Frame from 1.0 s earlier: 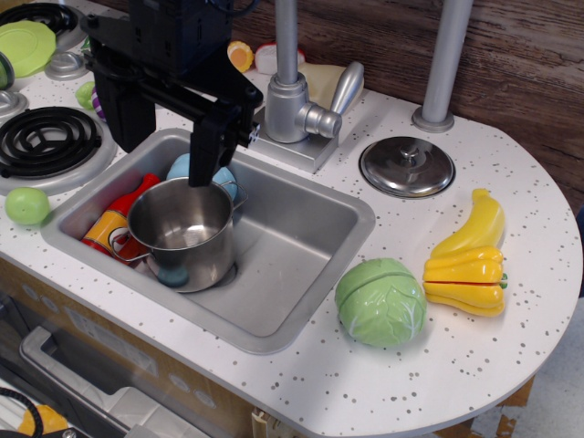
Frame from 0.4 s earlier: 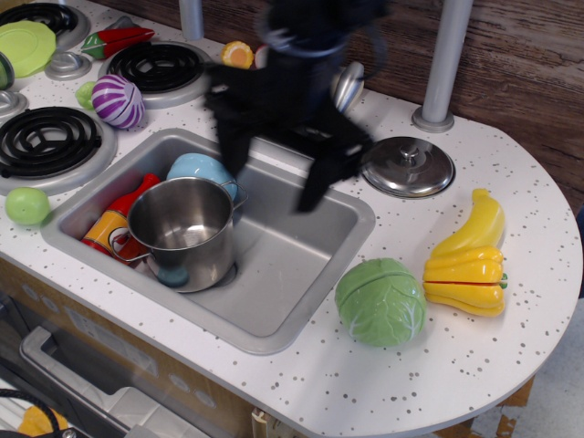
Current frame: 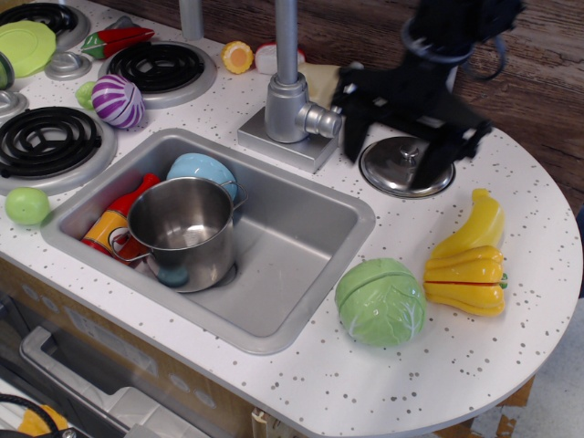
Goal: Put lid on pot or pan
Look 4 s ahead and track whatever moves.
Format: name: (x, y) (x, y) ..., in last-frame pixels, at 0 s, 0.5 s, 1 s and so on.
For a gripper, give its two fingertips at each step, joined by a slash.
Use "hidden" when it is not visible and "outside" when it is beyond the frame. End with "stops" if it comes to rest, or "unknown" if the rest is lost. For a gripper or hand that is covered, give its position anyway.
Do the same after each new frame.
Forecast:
round steel lid: (407, 166) (407, 166) (407, 166) (406, 166) (402, 163) (386, 169) (322, 145) (220, 172) (191, 205)
black robot gripper: (351, 162)/(416, 189) (363, 148)/(421, 172) (375, 135)/(426, 154) (379, 147)/(423, 162) (391, 160)/(413, 164) (374, 165)/(396, 170) (314, 138)/(339, 144) (209, 164)/(231, 171) (178, 201)/(200, 203)

